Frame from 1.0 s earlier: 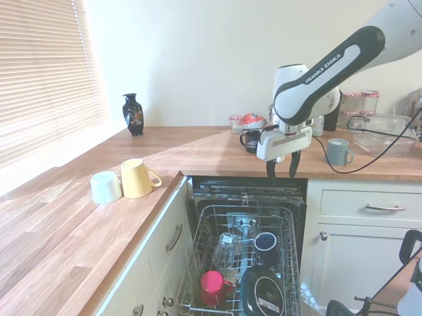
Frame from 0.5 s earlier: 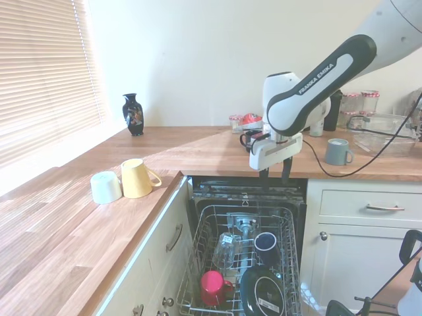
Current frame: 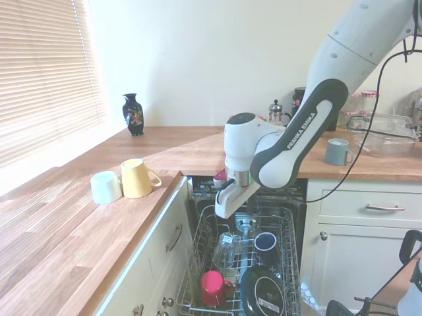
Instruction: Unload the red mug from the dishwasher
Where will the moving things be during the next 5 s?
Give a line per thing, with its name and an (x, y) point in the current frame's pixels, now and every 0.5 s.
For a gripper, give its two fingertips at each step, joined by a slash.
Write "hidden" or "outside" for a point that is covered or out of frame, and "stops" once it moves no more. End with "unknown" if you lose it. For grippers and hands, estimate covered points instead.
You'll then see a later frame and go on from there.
robot gripper: (232, 227)/(251, 213) (226, 250)/(238, 231) (224, 267)/(234, 246) (223, 284)/(230, 261) (220, 293)/(227, 270) (217, 296)/(222, 273) (213, 296)/(218, 273) (213, 294)/(219, 272) (217, 292)/(224, 270) (219, 291)/(228, 270) (219, 293)/(226, 275)

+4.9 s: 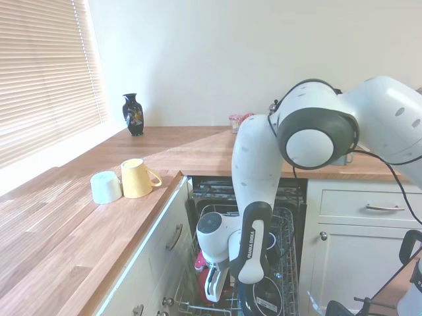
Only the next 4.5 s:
red mug: (212, 286) (212, 279) (212, 243) (211, 197) (217, 177) (223, 157) (227, 146) (229, 148) (231, 150) (231, 151)
robot gripper: (219, 293)/(227, 274) (218, 285)/(225, 271) (221, 249)/(228, 237) (224, 202)/(230, 192) (228, 183)/(234, 174) (233, 164)/(239, 155) (236, 153)/(242, 145) (237, 155)/(243, 147) (238, 157)/(245, 149) (239, 158)/(245, 151)

